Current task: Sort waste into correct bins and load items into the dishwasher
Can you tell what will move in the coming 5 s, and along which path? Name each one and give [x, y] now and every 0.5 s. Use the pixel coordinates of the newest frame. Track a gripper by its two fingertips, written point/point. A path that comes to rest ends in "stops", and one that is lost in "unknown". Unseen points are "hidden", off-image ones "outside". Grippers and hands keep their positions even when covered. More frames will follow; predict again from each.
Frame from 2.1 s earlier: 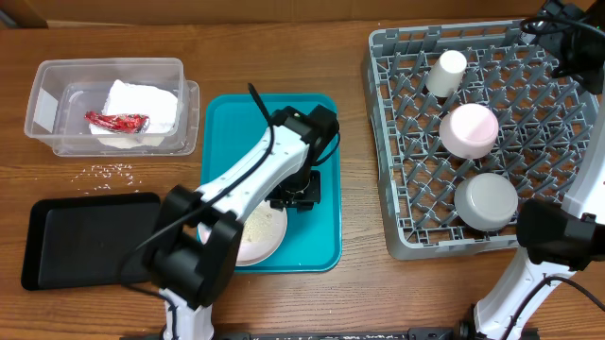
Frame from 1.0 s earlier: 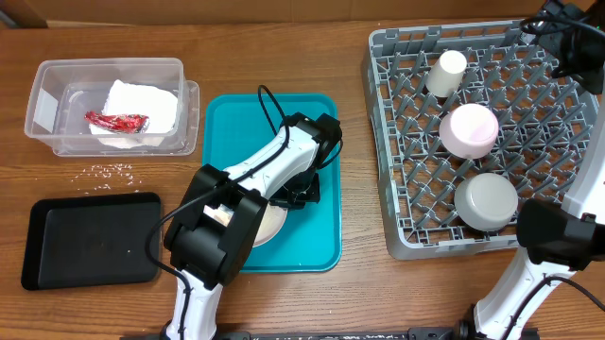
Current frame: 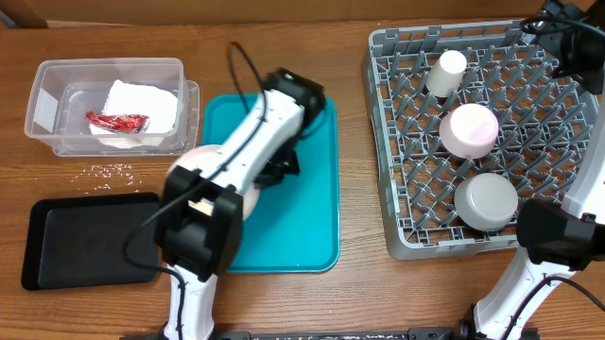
pale pink plate: [213, 189] [140, 185] [94, 199] [100, 207] [103, 213] [95, 213] [71, 226] [69, 220] [79, 215] [134, 181] [226, 175]
robot's left gripper: [254, 187]/[254, 187] [180, 168]/[180, 168] [130, 162]/[130, 162] [115, 161]/[115, 161] [107, 180]/[107, 180] [80, 186]/[80, 186] [49, 199]/[49, 199] [48, 196]/[48, 195] [55, 194]/[55, 194] [149, 162]/[149, 162] [283, 156]/[283, 156]

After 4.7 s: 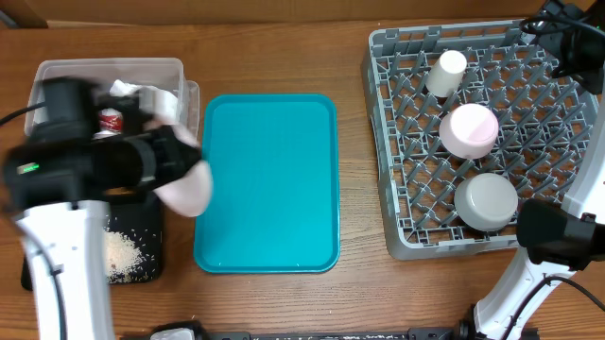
pale pink plate: [176, 166] [260, 180] [261, 190] [261, 194] [261, 194] [261, 194] [261, 194] [260, 200] [278, 178] [356, 87] [406, 35]
robot's left gripper: [206, 152]/[206, 152] [301, 170]/[301, 169] [286, 184]/[313, 182] [222, 147]/[246, 139] [67, 184]/[104, 139] [50, 194]/[85, 146] stops
robot's right gripper: [529, 40]/[577, 73] [529, 40]/[577, 73] [529, 40]/[577, 73] [529, 40]/[577, 73] [515, 37]/[560, 71] [364, 73]/[409, 87] [293, 161]/[316, 156] [291, 204]/[307, 202] [314, 192]/[315, 192] [444, 50]/[444, 50] [455, 42]/[455, 42]

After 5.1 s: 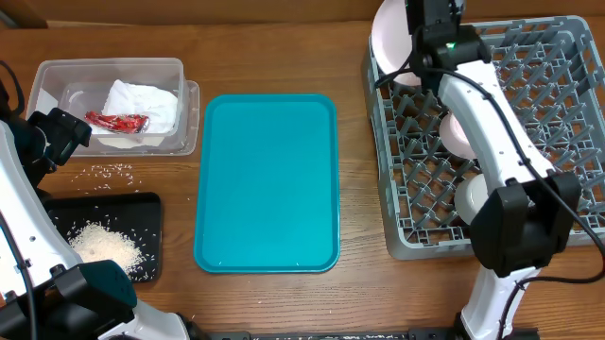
pale pink plate: [401, 40] hidden [399, 64] stops
robot's right gripper: [451, 45]/[452, 45] [418, 65]/[425, 64] [398, 65]/[458, 63] [467, 134]/[540, 148] [430, 190]/[490, 199] [415, 193]/[473, 201] [432, 176]/[481, 189] [446, 187]/[490, 194] [448, 186]/[491, 189] [453, 187]/[500, 193] [449, 189]/[499, 192]

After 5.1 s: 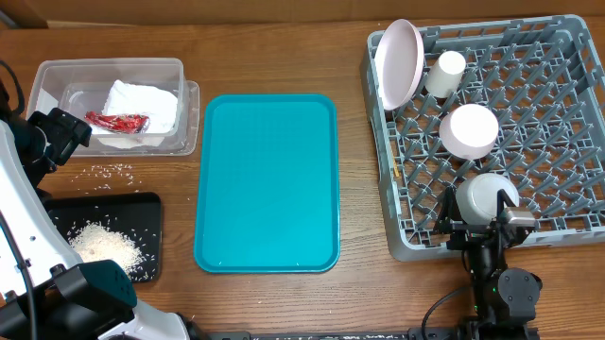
robot's left gripper: [51, 194]/[86, 146] [51, 194]/[86, 146] [51, 194]/[86, 146] [48, 195]/[88, 147] [151, 173]/[198, 163] [186, 204]/[231, 207] [185, 201]/[232, 208] [157, 201]/[209, 199] stops

